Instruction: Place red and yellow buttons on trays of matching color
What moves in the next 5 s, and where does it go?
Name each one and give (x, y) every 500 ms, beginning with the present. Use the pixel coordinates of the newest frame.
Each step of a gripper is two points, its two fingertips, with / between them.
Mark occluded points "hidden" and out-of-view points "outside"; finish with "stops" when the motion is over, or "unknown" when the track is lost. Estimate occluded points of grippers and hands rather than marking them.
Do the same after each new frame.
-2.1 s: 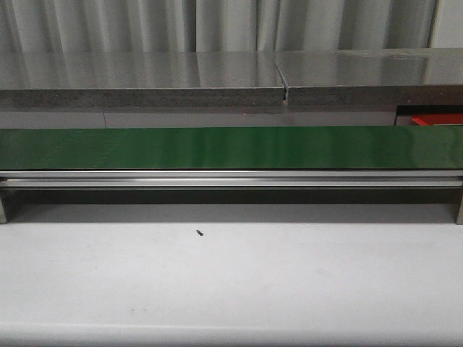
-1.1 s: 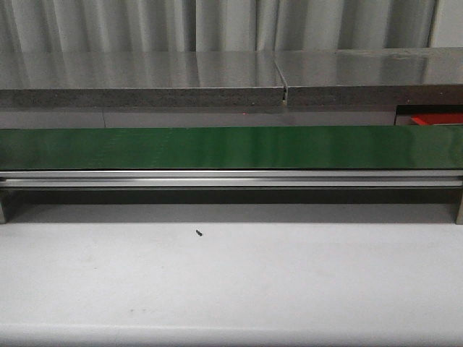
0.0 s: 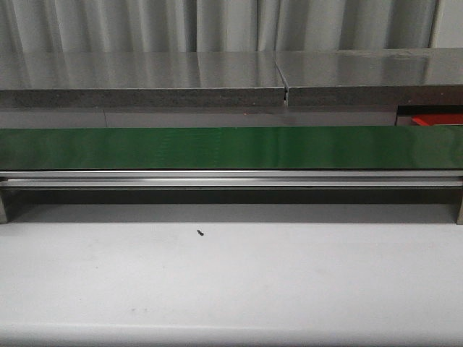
red push button: hidden hidden (11, 128) (33, 127) (60, 127) (87, 127) (114, 127) (140, 127) (166, 127) (194, 127) (221, 126)

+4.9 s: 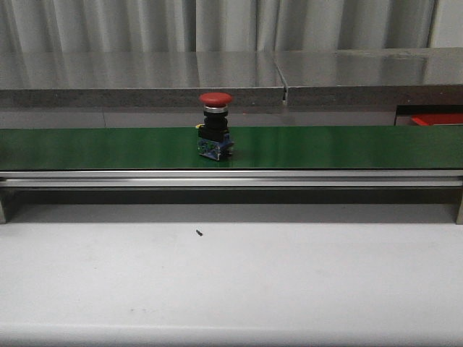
red push button: (216, 127) (243, 126) (271, 126) (299, 126) (326, 126) (354, 126) (384, 125) (412, 125) (439, 125) (458, 124) hidden
yellow push button: hidden hidden hidden (19, 126) (43, 126) (68, 126) (95, 125) (121, 125) (147, 125) (173, 124) (199, 124)
robot's right gripper: outside outside outside outside outside outside outside outside (440, 93)/outside outside outside

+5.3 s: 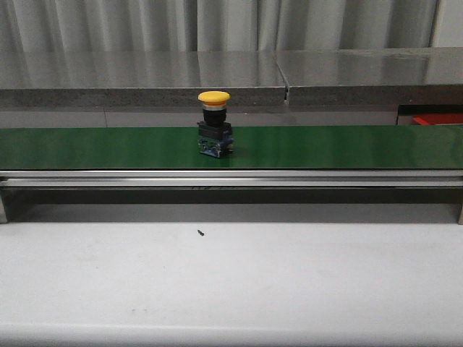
yellow push button: (215, 124) (241, 124) (267, 124) (292, 124) (319, 123) (347, 123) (375, 123) (403, 124) (441, 96) hidden hidden
robot's right gripper: outside outside outside outside outside (460, 102)/outside (396, 107)/(441, 107) (389, 127)/(420, 128) outside outside outside

